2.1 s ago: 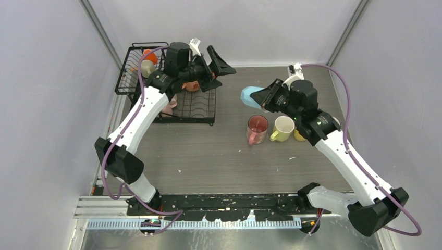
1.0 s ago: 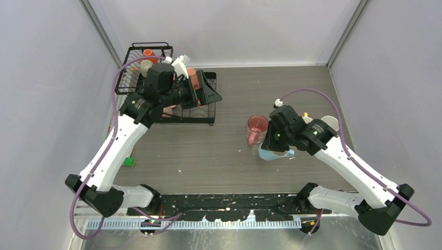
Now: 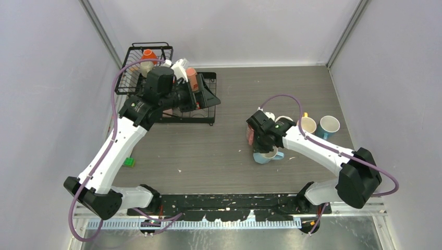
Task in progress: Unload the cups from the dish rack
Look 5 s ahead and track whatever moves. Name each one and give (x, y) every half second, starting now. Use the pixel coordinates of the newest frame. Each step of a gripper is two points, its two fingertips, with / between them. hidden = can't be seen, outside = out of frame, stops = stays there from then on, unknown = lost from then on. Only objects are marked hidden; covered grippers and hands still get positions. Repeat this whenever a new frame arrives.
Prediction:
robot's left gripper: (203, 105)/(220, 101) (202, 106)/(219, 102) (202, 107)/(219, 103) (202, 108)/(219, 104) (195, 101)/(215, 98) (190, 74)/(210, 72) (185, 72)/(203, 72) (185, 69)/(203, 69) (184, 72)/(201, 70) (187, 80)/(204, 78) (194, 83)/(211, 81)
robot's right gripper: (255, 151)/(257, 152) (254, 151)/(257, 152) (250, 149)/(259, 150) (248, 143)/(270, 145) (246, 133)/(267, 136) (252, 130)/(271, 134) (252, 133)/(272, 137) (253, 134)/(272, 137) (253, 136)/(272, 139) (255, 138)/(274, 142) (256, 140)/(275, 144)

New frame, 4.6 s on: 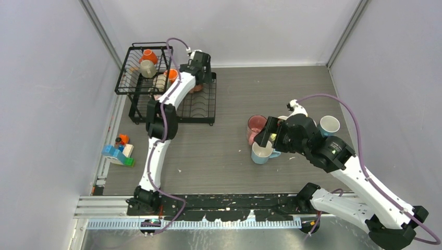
salmon mug: (195, 84) (196, 84) (197, 84) (197, 85) (198, 86) (199, 87) (200, 88) (206, 89) (213, 96) (222, 103) (230, 106)
robot's left gripper: (189, 83)/(206, 81) (190, 79)/(208, 77) (185, 73)/(202, 70) (188, 79)/(204, 77) (190, 79)/(202, 77) (191, 82)/(204, 80) (193, 85)/(206, 83) (197, 81)/(211, 78) (205, 95)/(218, 88) (218, 106)/(229, 96) (226, 107)/(235, 96)
robot's right gripper: (255, 138)/(274, 142) (256, 140)/(274, 144) (253, 140)/(271, 144) (250, 140)/(269, 144) (250, 140)/(269, 144) (249, 140)/(268, 144) (247, 137)/(265, 141) (240, 126)/(257, 131) (232, 104)/(245, 111) (229, 101)/(239, 108) (231, 103)/(236, 109)

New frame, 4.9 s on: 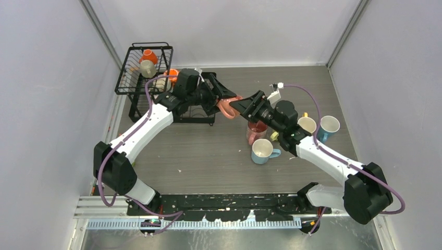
salmon mug: (229, 106) (232, 105) (235, 104) (244, 108) (254, 111) (283, 131) (304, 145) (300, 144) (296, 146) (293, 149) (291, 152)
robot's left gripper: (225, 107)/(234, 96) (231, 108)/(239, 96) (236, 107)/(242, 94) (237, 111)/(246, 96) (232, 105)/(244, 93) (229, 114)/(245, 109) (232, 118)/(248, 116) (232, 118)/(248, 116) (231, 119)/(247, 117) (230, 122)/(247, 120) (230, 123)/(246, 121)
robot's right gripper: (231, 103)/(236, 109) (234, 102)/(237, 105) (236, 101)/(237, 102) (243, 105)/(244, 105) (253, 108)/(254, 108) (283, 125)/(284, 126) (298, 137)/(299, 138) (294, 134)/(295, 135) (290, 140)/(291, 141) (287, 143)/(288, 144) (286, 146)/(287, 147)

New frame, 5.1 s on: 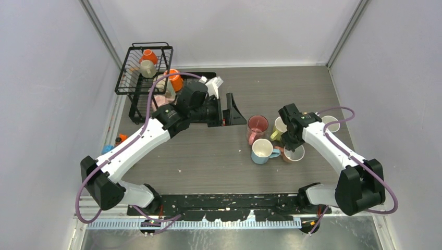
robot's left gripper: (230, 124)/(246, 122) (231, 124)/(247, 123) (231, 125)/(247, 124) (231, 125)/(247, 124) (230, 125)/(246, 124) (205, 116)/(226, 116) (195, 106)/(216, 107) (192, 101)/(210, 101) (193, 108)/(211, 109) (191, 116)/(210, 116) (192, 117)/(210, 117)
robot's right gripper: (286, 146)/(287, 148) (284, 144)/(287, 147) (284, 141)/(288, 147) (287, 139)/(293, 148) (285, 126)/(299, 144) (277, 117)/(292, 133) (269, 114)/(284, 128) (268, 116)/(283, 129) (267, 119)/(282, 132) (267, 124)/(282, 137) (267, 124)/(282, 137)

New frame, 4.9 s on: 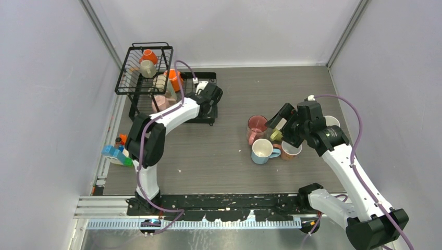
black wire dish rack: (166, 84) (166, 84) (166, 84) (166, 84) (166, 84) (167, 85) (177, 97) (180, 104) stops
small orange cup: (149, 57) (149, 57) (149, 57) (149, 57) (149, 57) (150, 57) (165, 66) (170, 71) stops
grey-beige mug: (147, 68) (147, 68) (147, 68) (147, 68) (147, 68) (148, 69) (160, 78) (164, 84) stops
large orange mug: (175, 80) (175, 80) (175, 80) (175, 80) (175, 80) (176, 81) (189, 90) (192, 97) stops
cream and green mug: (164, 85) (164, 85) (164, 85) (164, 85) (164, 85) (164, 86) (173, 96) (175, 102) stops
pale pink mug: (164, 104) (164, 104) (164, 104) (164, 104) (164, 104) (164, 105) (170, 117) hidden hidden (173, 123) (173, 123)
robot's left gripper: (192, 117)/(210, 117) (193, 116)/(211, 117) (193, 118)/(211, 118) (193, 118)/(211, 118) (194, 118)/(212, 120) (194, 120)/(213, 121) (198, 139)/(216, 142) (197, 147)/(215, 151) (193, 137)/(212, 141) (189, 123)/(208, 126) (183, 126)/(202, 129)

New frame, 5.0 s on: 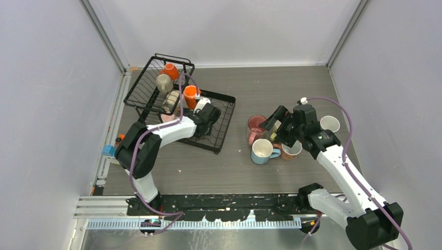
robot's left gripper: (183, 126)/(202, 129) (186, 121)/(204, 124) (183, 121)/(201, 121) (186, 121)/(202, 119) (190, 121)/(205, 119) (187, 121)/(202, 119) (182, 119)/(198, 116) (186, 116)/(199, 114) (196, 113)/(208, 112) (191, 117)/(205, 116) (178, 121)/(194, 119)
robot's right gripper: (261, 126)/(275, 137) (259, 126)/(273, 137) (257, 130)/(270, 140) (256, 134)/(269, 142) stops

